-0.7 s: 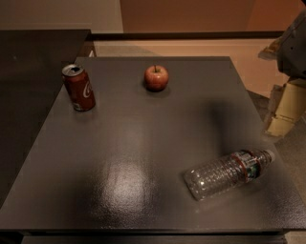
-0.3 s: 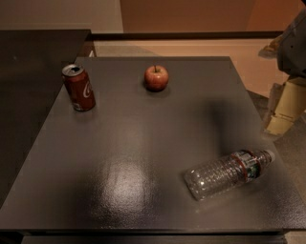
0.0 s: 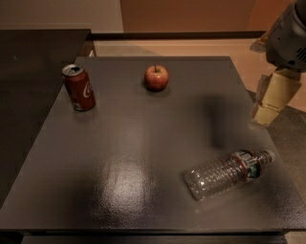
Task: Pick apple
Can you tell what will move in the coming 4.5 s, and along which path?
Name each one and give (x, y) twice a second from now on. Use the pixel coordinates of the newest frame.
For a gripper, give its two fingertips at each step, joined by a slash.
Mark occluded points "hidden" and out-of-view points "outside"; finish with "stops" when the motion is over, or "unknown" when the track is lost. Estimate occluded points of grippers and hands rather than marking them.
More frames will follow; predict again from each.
robot gripper: (255, 127)/(252, 48) (231, 106)/(237, 39) (210, 98)/(218, 39) (188, 95)/(198, 43) (167, 91)/(177, 47) (161, 94)/(171, 53) (155, 96)/(165, 59) (151, 96)/(161, 63) (152, 89)/(159, 63) (153, 85)/(157, 64)

